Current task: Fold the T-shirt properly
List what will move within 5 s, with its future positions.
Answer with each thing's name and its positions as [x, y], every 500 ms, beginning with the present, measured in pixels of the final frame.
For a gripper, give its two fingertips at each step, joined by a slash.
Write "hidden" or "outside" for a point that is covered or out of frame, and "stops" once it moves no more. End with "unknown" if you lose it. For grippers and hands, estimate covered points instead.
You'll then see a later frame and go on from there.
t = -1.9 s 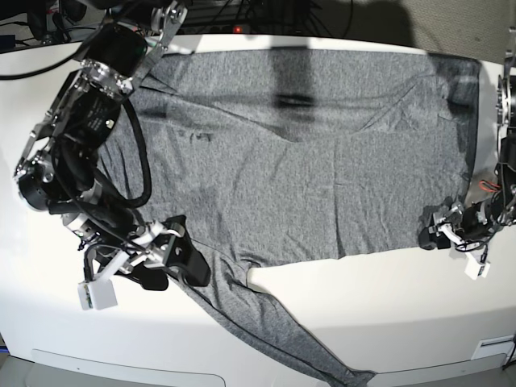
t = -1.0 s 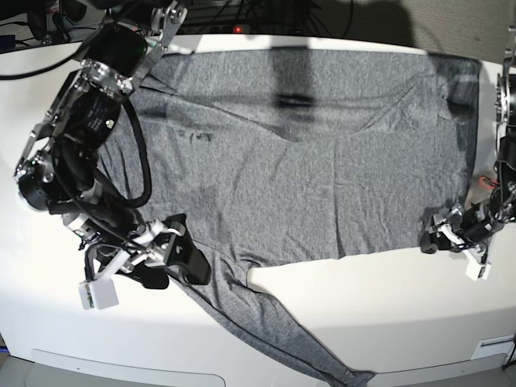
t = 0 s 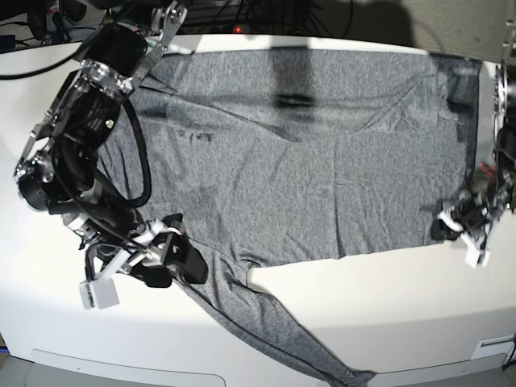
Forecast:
grey long-sleeved T-shirt: [287, 165] [287, 165] [287, 165] [287, 165] [287, 165] [287, 165] [282, 169] [270, 173] [265, 162] [260, 147] [253, 138]
robot's left gripper: [442, 238]/[432, 237] [441, 228]/[434, 227] [448, 233]/[448, 233] [455, 239]/[454, 239] [455, 241]/[454, 241] [455, 241]/[455, 241] [455, 246]/[454, 246] [436, 252]/[435, 252] [442, 235]/[441, 235] [475, 203]/[474, 203] [474, 142]/[473, 141]
robot's right gripper: [196, 286]/[164, 295] [196, 285]/[165, 295] [166, 272]/[137, 282] [173, 289]/[147, 297] [173, 268]/[148, 270] [164, 253]/[155, 254] [152, 252]/[151, 252] [125, 271]/[125, 271] [123, 240]/[122, 240] [96, 212]/[95, 213] [96, 163]/[95, 163]

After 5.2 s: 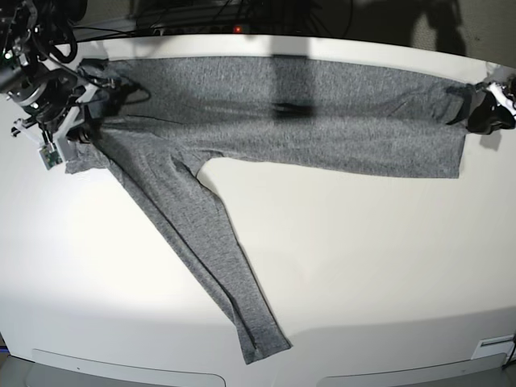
grey long-sleeved T-shirt: [251, 134] [249, 130] [248, 130] [248, 130] [248, 130] [248, 130] [248, 130] [248, 130] [253, 127] [262, 123] [262, 121]
robot's left gripper: [472, 128]/[471, 128] [462, 116]/[461, 116] [455, 106]/[454, 106] [475, 127]/[459, 122] [483, 188]/[467, 184] stops
robot's right gripper: [99, 146]/[98, 146] [82, 143]/[81, 144] [88, 120]/[79, 127] [95, 135]/[70, 150] [112, 273]/[94, 276] [197, 306]/[197, 306] [218, 293]/[218, 293] [229, 289]/[205, 291] [267, 235]/[245, 246] [335, 157]/[317, 178] [336, 198]/[313, 223]

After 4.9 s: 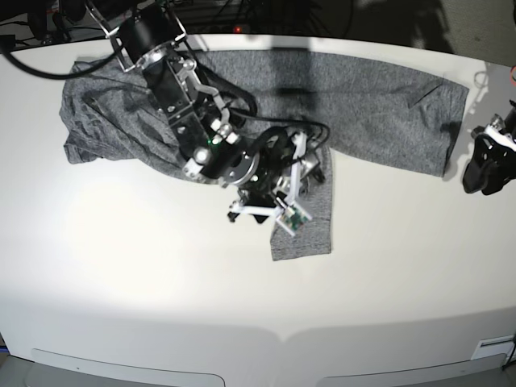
robot's left gripper: [481, 190]/[465, 187] [431, 247]/[414, 241] [315, 277]/[296, 265] [310, 249]/[293, 240] [400, 239]/[384, 232] [390, 228]/[374, 221] [388, 273]/[370, 265] [381, 261]/[353, 255] [371, 253]/[370, 252] stops
robot's right gripper: [340, 180]/[320, 205] [192, 261]/[163, 269] [106, 250]/[81, 249] [98, 251]/[72, 250] [100, 254]/[74, 254] [99, 257]/[73, 257] [99, 257]/[74, 257] [101, 257]/[76, 257] [102, 256]/[77, 255] [168, 197]/[146, 212] [176, 171]/[166, 178]

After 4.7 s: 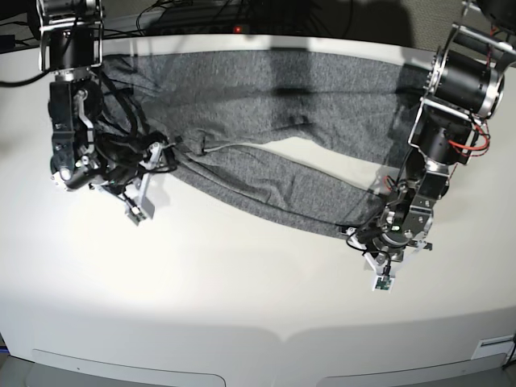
grey long-sleeved T-shirt: [264, 124] [264, 126] [263, 128] [263, 124] [262, 111] [260, 105] [260, 105] [260, 105] [260, 105] [260, 105] [262, 131]
robot's left gripper: [371, 254]/[370, 253] [372, 253]/[370, 252] [406, 277]/[404, 277] [430, 244]/[428, 244] [428, 170]/[426, 169] [431, 136]/[430, 135] [427, 132]/[426, 131] [412, 116]/[410, 115] [439, 124]/[417, 109] [445, 148]/[419, 135] [385, 144]/[359, 131]
robot's right gripper: [181, 172]/[160, 186] [171, 176]/[170, 177] [165, 211]/[164, 212] [153, 202]/[152, 203] [138, 134]/[138, 135] [124, 92]/[123, 93] [127, 81]/[127, 81] [130, 79]/[129, 79] [143, 69]/[127, 89] [194, 122]/[171, 137] [203, 133]/[183, 140]

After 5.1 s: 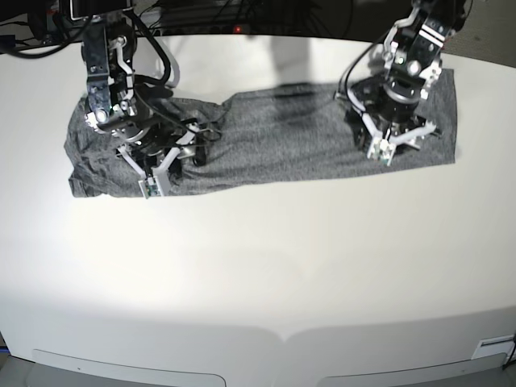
grey long-sleeved T-shirt: [263, 138] [263, 158] [264, 166] stops
robot's left gripper: [383, 147]/[358, 135] [387, 182]/[363, 170] [387, 195]/[362, 182] [418, 219]/[390, 204] [443, 228]/[414, 214] [485, 243]/[450, 231] outside/[491, 253] outside outside [485, 197]/[464, 190] [463, 172]/[444, 172]
robot's right gripper: [202, 141]/[183, 148] [197, 169]/[178, 177] [192, 206]/[171, 215] [192, 219]/[156, 237] [192, 219]/[156, 237] [192, 219]/[156, 237] [192, 219]/[156, 237] [192, 219]/[157, 237] [192, 218]/[156, 236] [199, 166]/[166, 184] [204, 138]/[170, 158]

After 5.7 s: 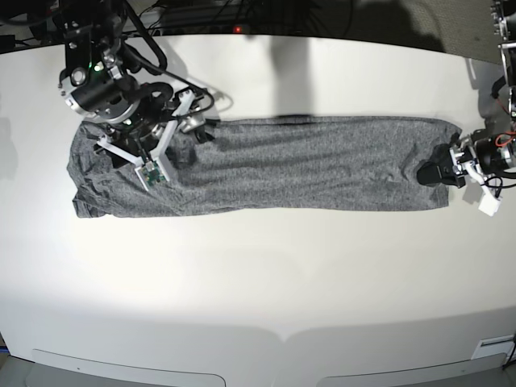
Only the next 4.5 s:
grey long-sleeved T-shirt: [264, 165] [262, 165] [261, 165] [230, 166] [216, 167] [203, 168] [199, 168] stops
robot's left gripper: [433, 160]/[418, 164] [427, 151]/[425, 152] [421, 169]/[420, 169] [349, 172]/[347, 172] [299, 174]/[297, 174] [266, 180]/[264, 180] [265, 193]/[258, 196] [242, 210]/[235, 211] [259, 184]/[246, 180] [239, 189]/[226, 186]

